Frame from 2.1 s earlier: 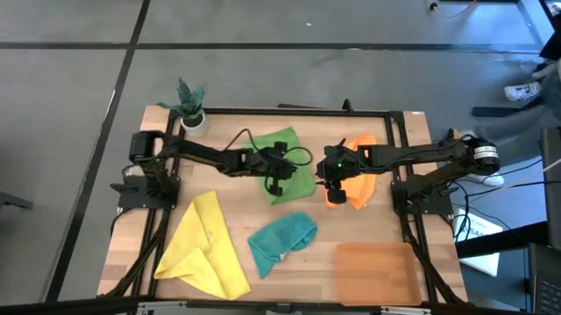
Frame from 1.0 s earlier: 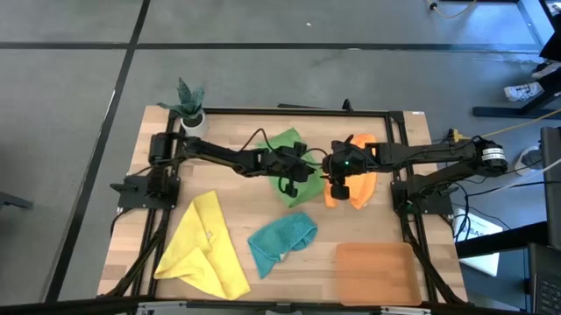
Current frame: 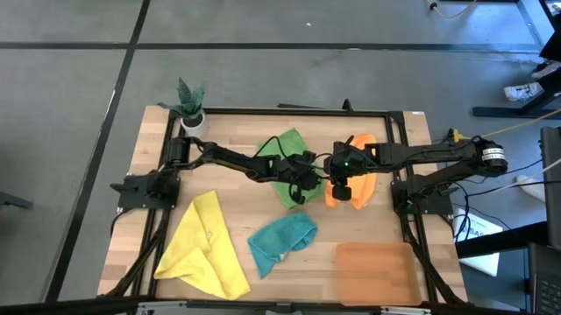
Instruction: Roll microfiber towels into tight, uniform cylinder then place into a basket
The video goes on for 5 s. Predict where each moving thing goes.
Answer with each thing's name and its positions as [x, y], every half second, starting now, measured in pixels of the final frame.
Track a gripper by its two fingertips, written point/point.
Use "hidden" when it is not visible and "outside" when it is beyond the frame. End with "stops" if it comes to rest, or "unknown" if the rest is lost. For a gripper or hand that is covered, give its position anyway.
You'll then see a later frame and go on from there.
green microfiber towel: [292, 168] [292, 168] [291, 168] [290, 169] [273, 172] [268, 172] stops
robot's left gripper: [323, 180]/[322, 183] [321, 172]/[321, 177] [313, 172]/[313, 176] [284, 182]/[283, 186] [256, 185]/[255, 189] [259, 177]/[258, 181] [249, 171]/[249, 175] [246, 178]/[246, 183] stops
robot's right gripper: [323, 178]/[323, 170] [323, 178]/[323, 170] [323, 178]/[323, 170] [323, 178]/[324, 170] [323, 178]/[324, 170] [320, 177]/[320, 169] [301, 171]/[301, 163] [284, 165]/[285, 158] [281, 163]/[284, 157] [282, 170]/[284, 164] [284, 172]/[286, 167]

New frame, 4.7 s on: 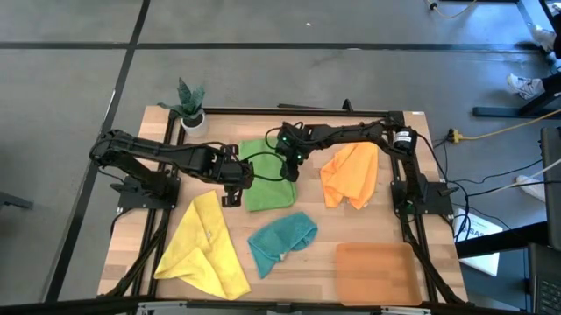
robot's right gripper: [282, 172]/[284, 167] [283, 175]/[285, 170] [276, 173]/[278, 168] [276, 169]/[277, 164] [276, 169]/[277, 164] [275, 165]/[276, 160] [276, 166]/[277, 161] [277, 166]/[277, 162] [276, 167]/[278, 160] [275, 157]/[276, 148] [288, 179]/[286, 171]

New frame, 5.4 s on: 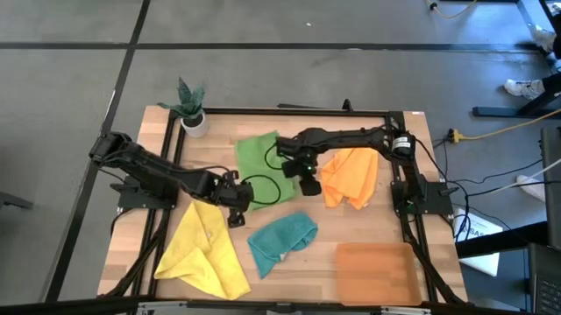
robot's left gripper: [247, 200]/[247, 204] [241, 214]/[242, 218] [243, 209]/[244, 214] [248, 208]/[249, 212] [248, 199]/[249, 204] [249, 195]/[250, 201] [252, 204]/[252, 210] [251, 209]/[250, 215] [252, 206]/[251, 212] [252, 206]/[251, 212] [252, 211]/[252, 212]
robot's right gripper: [305, 191]/[303, 182] [308, 184]/[308, 175] [309, 165]/[310, 154] [310, 179]/[310, 169] stops

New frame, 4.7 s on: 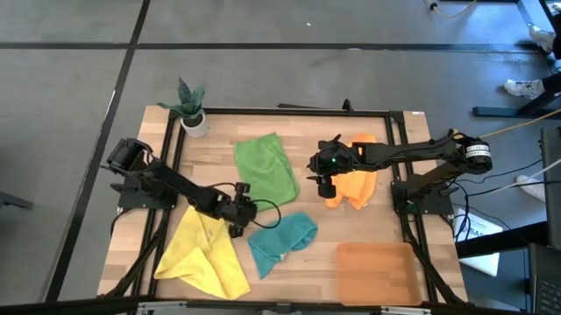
green microfiber towel: [265, 173] [265, 175] [262, 179] [259, 184] stops
robot's left gripper: [253, 206]/[252, 211] [251, 213]/[251, 213] [248, 224]/[248, 224] [251, 216]/[251, 216] [253, 208]/[253, 208] [252, 212]/[252, 212] stops
robot's right gripper: [307, 179]/[307, 168] [305, 179]/[305, 168] [306, 194]/[302, 184] [296, 202]/[292, 193] [294, 202]/[289, 193] [296, 203]/[291, 194] [297, 202]/[291, 194] [295, 206]/[289, 198] [293, 212]/[287, 204] [294, 218]/[287, 211] [291, 219]/[286, 213]

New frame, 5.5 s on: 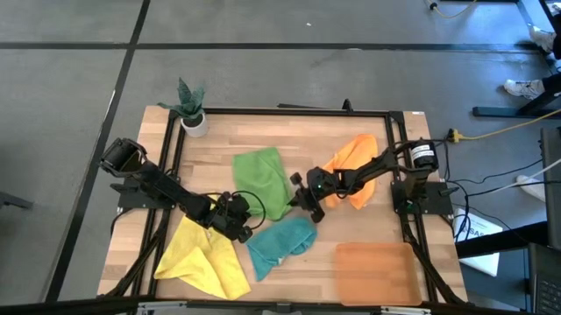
robot's left gripper: [251, 216]/[251, 216] [253, 214]/[253, 214] [243, 210]/[243, 210] [243, 206]/[243, 206] [243, 205]/[243, 205] [243, 205]/[243, 205] [243, 203]/[244, 204] [241, 197]/[244, 200] [239, 199]/[242, 202] [242, 208]/[244, 212] [250, 209]/[251, 214]
robot's right gripper: [287, 206]/[287, 206] [288, 196]/[288, 196] [287, 191]/[287, 190] [287, 183]/[287, 183] [287, 184]/[287, 183] [287, 184]/[287, 183] [287, 186]/[287, 181] [286, 185]/[286, 178] [283, 183]/[282, 176] [290, 197]/[287, 189] [288, 206]/[283, 199]

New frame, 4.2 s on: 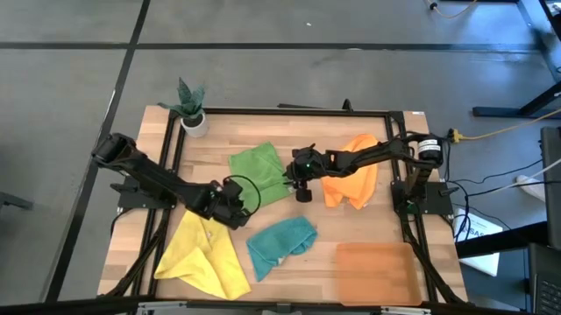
robot's left gripper: [240, 199]/[243, 202] [244, 208]/[246, 213] [252, 211]/[253, 216] [252, 209]/[253, 213] [252, 209]/[253, 213] [252, 209]/[253, 213] [252, 207]/[254, 212] [257, 207]/[258, 213] [252, 205]/[253, 211] stops
robot's right gripper: [284, 185]/[283, 177] [292, 204]/[288, 198] [287, 202]/[283, 196] [286, 201]/[282, 194] [284, 193]/[282, 186] [284, 194]/[283, 191] stops

